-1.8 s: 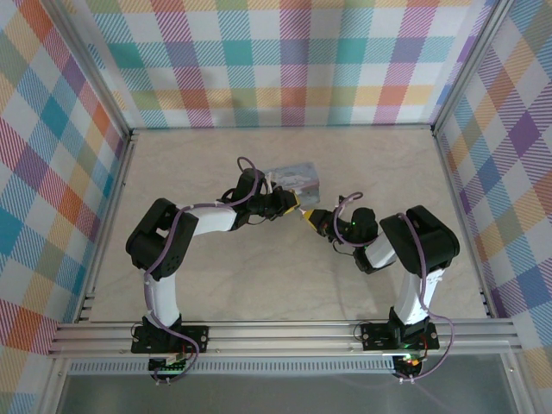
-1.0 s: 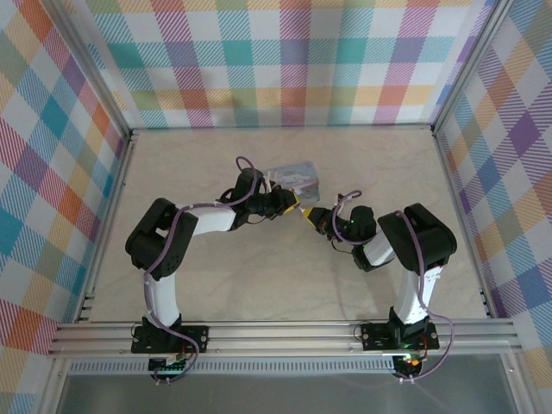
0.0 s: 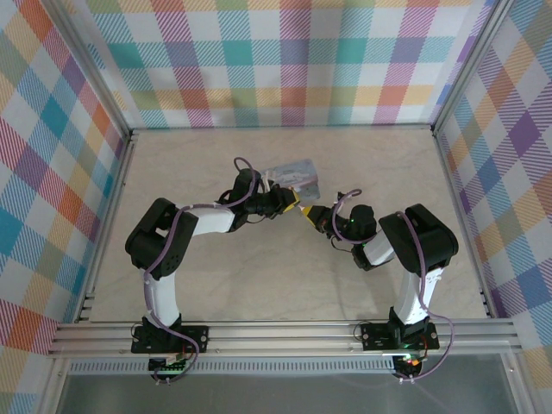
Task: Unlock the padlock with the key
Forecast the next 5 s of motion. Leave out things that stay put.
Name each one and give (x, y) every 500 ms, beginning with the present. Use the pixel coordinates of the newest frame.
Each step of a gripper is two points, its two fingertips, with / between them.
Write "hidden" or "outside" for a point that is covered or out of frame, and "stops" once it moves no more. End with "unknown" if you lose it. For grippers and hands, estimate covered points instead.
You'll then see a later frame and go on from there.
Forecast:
light blue cartoon tin box: (291, 184) (290, 183) (288, 181) (286, 180) (286, 182) (290, 189) (290, 194) (292, 196) stops
small teal padlock: (296, 202) (295, 200) (293, 199) (292, 198) (293, 201) (294, 214) (292, 219) (292, 219) (292, 219) hidden hidden
small metal key: (301, 208) (299, 206) (298, 204) (297, 203) (298, 207) (300, 220) (297, 226) (294, 225) (295, 225) hidden hidden
robot's left gripper: (297, 201)/(298, 199) (295, 198)/(297, 196) (295, 197)/(296, 196) (295, 197)/(296, 196) (294, 200)/(296, 198) (295, 213)/(297, 211) stops
robot's right gripper: (304, 210)/(304, 210) (302, 206)/(302, 207) (299, 203)/(299, 204) (297, 202)/(297, 202) (297, 204)/(297, 205) (307, 223)/(308, 229) (313, 235)/(316, 239) (304, 234)/(312, 234) (298, 231)/(309, 228) (292, 227)/(302, 223) (294, 222)/(295, 221)

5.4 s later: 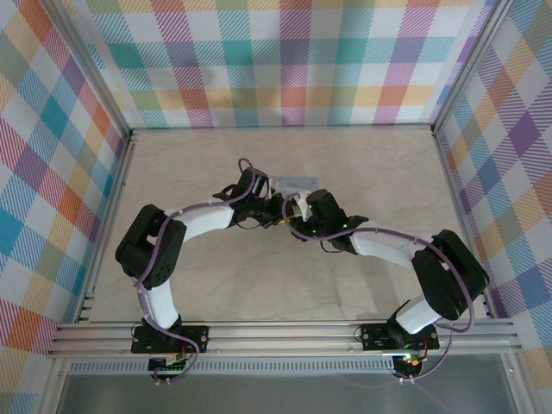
robot's left gripper: (293, 216)/(295, 215) (292, 219)/(294, 217) (287, 230)/(293, 226) (281, 227)/(288, 223) (275, 229)/(283, 225) (283, 233)/(292, 229) (295, 223)/(299, 221) (296, 223)/(301, 222) (282, 225)/(290, 222) (258, 209)/(269, 205) (256, 202)/(267, 197)
robot's right gripper: (291, 224)/(297, 221) (298, 233)/(306, 229) (299, 237)/(307, 233) (299, 237)/(307, 234) (299, 238)/(307, 234) (298, 238)/(307, 234) (299, 237)/(308, 234) (309, 233)/(319, 230) (309, 233)/(319, 230) (297, 240)/(307, 237) (289, 227)/(301, 226)

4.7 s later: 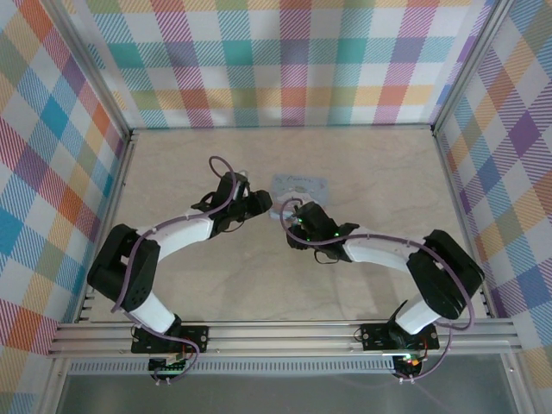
robot's left gripper: (257, 204)/(268, 200) (261, 196)/(272, 191) (269, 195)/(277, 191) stops

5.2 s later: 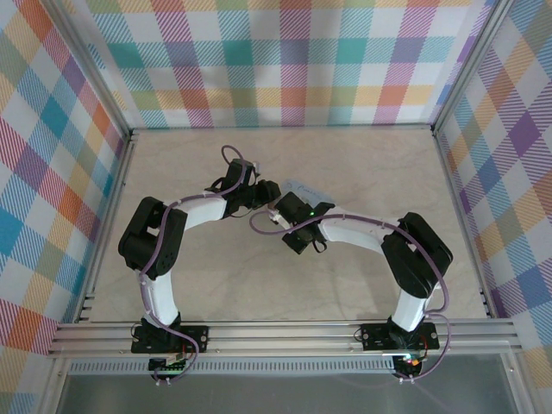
robot's left gripper: (273, 196)/(279, 193) (273, 195)/(278, 192) (272, 196)/(277, 193) (274, 197)/(278, 195) (278, 198)/(281, 196) (277, 200)/(281, 197) (253, 204)/(260, 199) (237, 207)/(248, 200) (226, 212)/(249, 200) (224, 215)/(247, 203) (222, 215)/(246, 203)
robot's right gripper: (295, 238)/(296, 237) (289, 237)/(289, 236) (291, 243)/(291, 242) (285, 245)/(286, 245) (283, 239)/(284, 238) (283, 238)/(284, 237) (287, 230)/(287, 229) (325, 216)/(325, 216) (360, 219)/(361, 219) (359, 225)/(359, 225) (356, 223)/(365, 226)

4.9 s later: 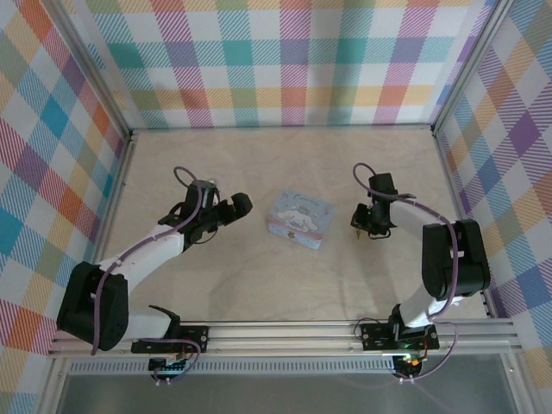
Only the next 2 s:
robot's left gripper: (223, 216)/(246, 204) (213, 215)/(239, 204) (180, 197)/(212, 193) (164, 197)/(195, 191) (168, 210)/(197, 205)
robot's right gripper: (356, 224)/(363, 226) (358, 205)/(386, 216) (378, 205)/(409, 212) (373, 201)/(404, 204) (368, 200)/(397, 201)

